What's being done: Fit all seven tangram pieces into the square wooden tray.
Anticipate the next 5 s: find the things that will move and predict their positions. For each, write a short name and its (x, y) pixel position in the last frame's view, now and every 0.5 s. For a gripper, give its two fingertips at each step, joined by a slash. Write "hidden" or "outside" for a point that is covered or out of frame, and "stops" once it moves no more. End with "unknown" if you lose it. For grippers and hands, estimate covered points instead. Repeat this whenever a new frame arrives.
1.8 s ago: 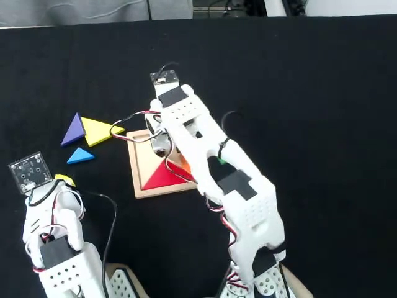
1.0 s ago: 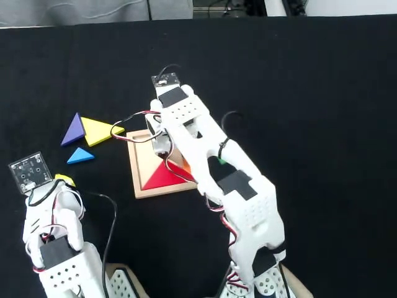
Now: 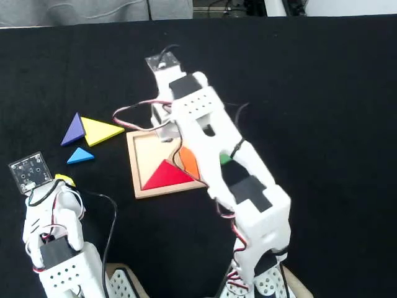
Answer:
left gripper: (67, 180)/(62, 185) (67, 180)/(62, 185) (67, 180)/(62, 185) (67, 180)/(62, 185) (66, 181)/(61, 186) (65, 182)/(60, 186) (60, 172)/(55, 176) (66, 143)/(51, 144) (89, 130)/(64, 127) (91, 132)/(64, 127) (92, 133)/(64, 127)
right gripper: (169, 140)/(182, 137) (170, 148)/(182, 143) (169, 161)/(179, 156) (165, 159)/(176, 154) (179, 148)/(192, 143) (206, 138)/(221, 135) (218, 144)/(236, 141) (216, 148)/(234, 145) stops

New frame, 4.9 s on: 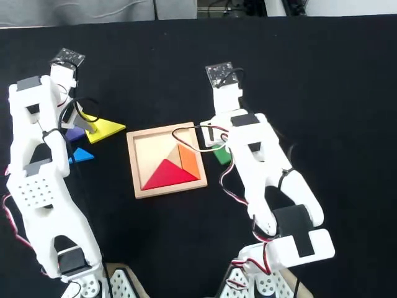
purple triangle: (74, 131) (72, 131) (71, 131) (72, 131) (71, 131) (70, 130) (68, 132) (67, 132) (67, 131) (78, 130) (105, 126)
yellow triangle: (100, 127) (99, 126) (101, 123) (105, 119) stops
left gripper: (93, 132)/(65, 127) (88, 134)/(64, 127) (88, 134)/(64, 127) (91, 137)/(63, 127) (88, 136)/(63, 127) (87, 133)/(62, 126) (78, 128)/(56, 123) (73, 131)/(53, 124) (73, 144)/(57, 130) (85, 144)/(70, 130) (117, 129)/(100, 124)
right gripper: (216, 148)/(234, 145) (216, 148)/(234, 145) (216, 148)/(234, 145) (212, 150)/(231, 147) (212, 150)/(231, 147) (212, 150)/(231, 147) (212, 150)/(231, 147) (212, 150)/(231, 147) (212, 150)/(231, 147) (218, 147)/(237, 145) (232, 142)/(251, 141)

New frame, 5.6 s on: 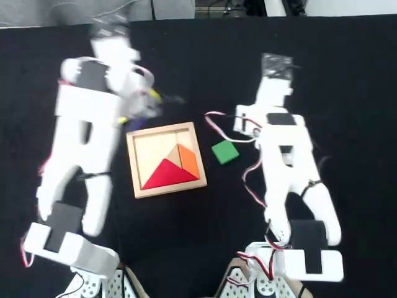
purple triangle: (136, 122) (184, 140) stops
left gripper: (155, 110)/(135, 116) (194, 124)/(178, 137) (189, 124)/(176, 139) (191, 122)/(175, 139) (185, 119)/(165, 141) (137, 127)/(121, 146) (89, 135)/(77, 150) (63, 146)/(55, 157) (63, 148)/(55, 158) (76, 148)/(67, 154) (92, 138)/(83, 141)
right gripper: (249, 135)/(268, 137) (257, 134)/(277, 137) (257, 133)/(277, 135) (257, 133)/(277, 135) (252, 133)/(271, 135) (224, 135)/(242, 134) (196, 136)/(213, 132) (178, 131)/(193, 127) (182, 138)/(196, 133) (202, 129)/(220, 126) (220, 138)/(239, 135)

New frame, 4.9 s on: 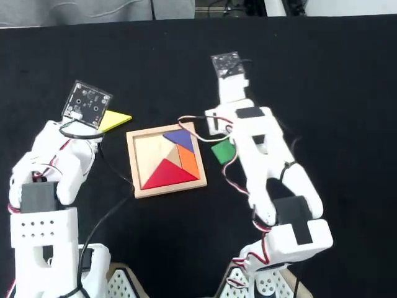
green square: (225, 151) (225, 151) hidden hidden hidden hidden hidden hidden hidden (162, 145) (162, 145)
left gripper: (93, 133)/(85, 137) (87, 158)/(74, 158) (79, 176)/(66, 174) (79, 177)/(66, 175) (79, 178)/(66, 176) (79, 178)/(66, 176) (79, 178)/(66, 176) (79, 178)/(66, 176) (79, 176)/(65, 174) (74, 166)/(60, 165) (75, 156)/(59, 153)
right gripper: (219, 136)/(238, 133) (223, 147)/(243, 145) (211, 163)/(228, 155) (191, 158)/(208, 149) (172, 153)/(188, 143) (160, 155)/(176, 144) (157, 154)/(174, 143) (156, 157)/(173, 144) (158, 152)/(175, 139) (174, 138)/(191, 128) (197, 128)/(215, 122)

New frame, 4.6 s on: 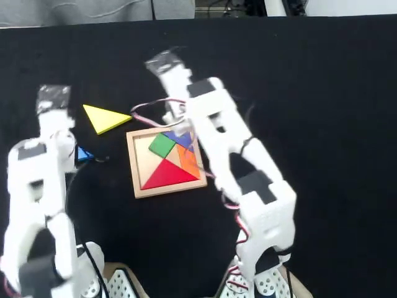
small blue triangle: (80, 156) (80, 156) (79, 157) (77, 162) (76, 163) (76, 164) (74, 163) (80, 168) (86, 172) (89, 173) (91, 174)
left gripper: (73, 165)/(59, 163) (75, 154)/(59, 151) (70, 154)/(53, 150) (54, 173)/(39, 166) (53, 189)/(38, 178) (72, 170)/(56, 166) (82, 165)/(65, 161) (90, 172)/(73, 166) (97, 176)/(80, 170) (100, 177)/(83, 170) (104, 178)/(86, 170)
right gripper: (177, 135)/(194, 126) (202, 126)/(220, 121) (217, 120)/(236, 118) (217, 120)/(236, 118) (216, 122)/(235, 119) stops

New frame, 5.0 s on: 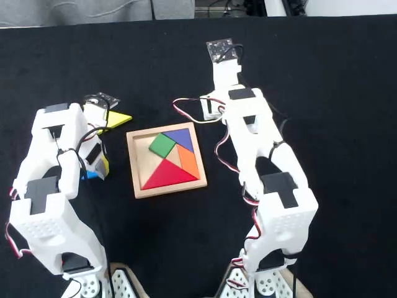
small blue triangle: (91, 174) hidden hidden hidden hidden (145, 143) (143, 143) (144, 140) (146, 135) (148, 132) (148, 132)
left gripper: (104, 178)/(86, 170) (125, 157)/(112, 148) (146, 136)/(138, 126) (146, 142)/(141, 129) (146, 148)/(141, 132) (147, 151)/(141, 133) (145, 152)/(139, 132) (145, 147)/(140, 129) (146, 138)/(140, 122) (138, 128)/(130, 117) (117, 119)/(106, 113)
right gripper: (214, 122)/(233, 120) (230, 117)/(249, 116) (246, 112)/(264, 112) (256, 108)/(275, 110) stops

